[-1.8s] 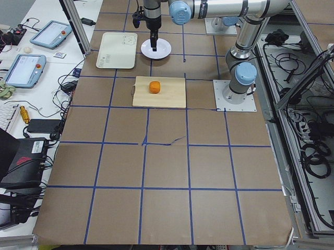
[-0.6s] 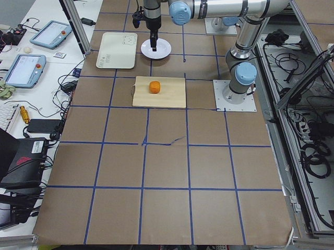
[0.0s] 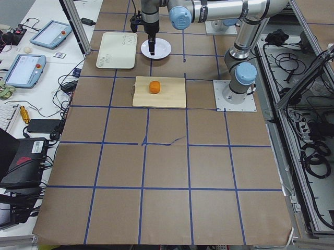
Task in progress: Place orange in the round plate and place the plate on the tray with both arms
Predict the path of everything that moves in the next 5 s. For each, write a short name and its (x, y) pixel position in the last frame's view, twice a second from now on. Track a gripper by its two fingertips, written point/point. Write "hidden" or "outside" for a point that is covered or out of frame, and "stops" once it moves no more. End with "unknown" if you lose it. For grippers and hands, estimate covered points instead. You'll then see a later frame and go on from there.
orange: (154, 87) (154, 87) (154, 87) (154, 87) (154, 87) (154, 87) (154, 87) (151, 84) (149, 82) (148, 70) (148, 51)
right gripper: (152, 55)/(152, 50) (152, 56)/(152, 50) (153, 57)/(153, 52) (155, 64)/(155, 59) (155, 73)/(155, 68) (154, 83)/(155, 77) (153, 91)/(154, 85) (150, 89)/(151, 82) (148, 87)/(149, 80) (147, 75)/(148, 68) (147, 56)/(148, 50)

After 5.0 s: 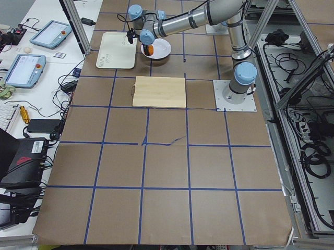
orange: (148, 50) (153, 49) (155, 48) stops
right gripper: (147, 55)/(148, 48) (152, 52)/(153, 47) (150, 56)/(150, 50) (143, 63)/(144, 57) (137, 69)/(137, 64) (140, 69)/(140, 63) (143, 68)/(143, 62) (147, 62)/(148, 57) (151, 56)/(152, 51) (156, 50)/(156, 45) (156, 50)/(156, 46)
left gripper: outside outside outside outside (147, 31)/(152, 31) (151, 36)/(155, 35) (154, 40)/(157, 40) (154, 41)/(157, 40) (155, 41)/(156, 40) (155, 42)/(156, 40) (153, 39)/(154, 37)

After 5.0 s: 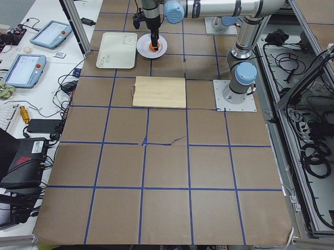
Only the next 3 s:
orange: (154, 46) (137, 46) (120, 46) (112, 46) (114, 45) stops
white round plate: (152, 46) (138, 45) (123, 44) (116, 45) stops
left gripper: (153, 39)/(154, 37) (140, 39)/(141, 38) (127, 40)/(128, 38) (120, 39)/(123, 38) (121, 37)/(125, 37) outside outside

